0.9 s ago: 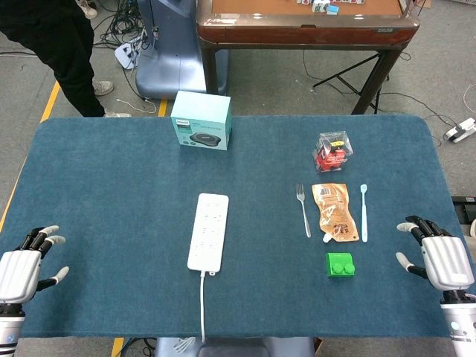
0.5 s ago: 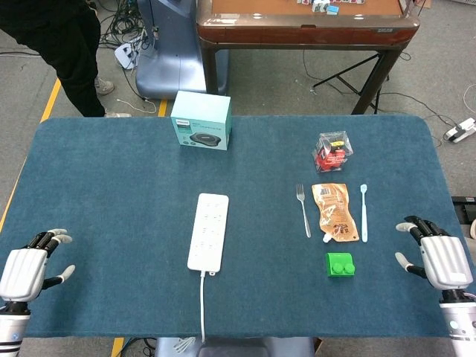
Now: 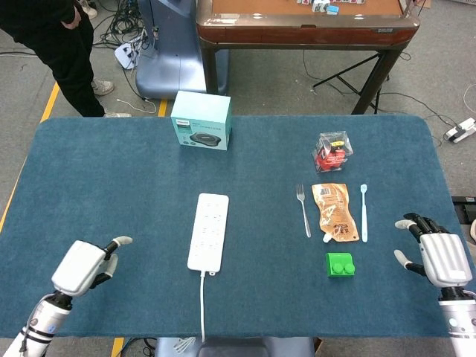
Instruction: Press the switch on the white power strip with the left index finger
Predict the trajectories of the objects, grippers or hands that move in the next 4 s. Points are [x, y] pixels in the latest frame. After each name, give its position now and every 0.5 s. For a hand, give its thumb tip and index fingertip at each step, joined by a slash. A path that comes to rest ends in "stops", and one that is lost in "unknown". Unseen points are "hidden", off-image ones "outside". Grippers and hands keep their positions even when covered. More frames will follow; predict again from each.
left robot hand: [116, 256]/[132, 241] [170, 269]/[187, 261] [188, 269]/[204, 262] [189, 267]/[204, 260] [191, 264]/[207, 256] [191, 263]/[207, 255] [190, 263]/[206, 255] [190, 263]/[206, 255] [160, 241]/[178, 228]
bystander's hand: [63, 22]/[70, 28] [65, 6]/[72, 10] outside [59, 10]/[54, 16] [52, 15]/[45, 19] [52, 18]/[45, 21] [53, 16]/[45, 19] [52, 17]/[45, 21] [54, 13]/[48, 18]

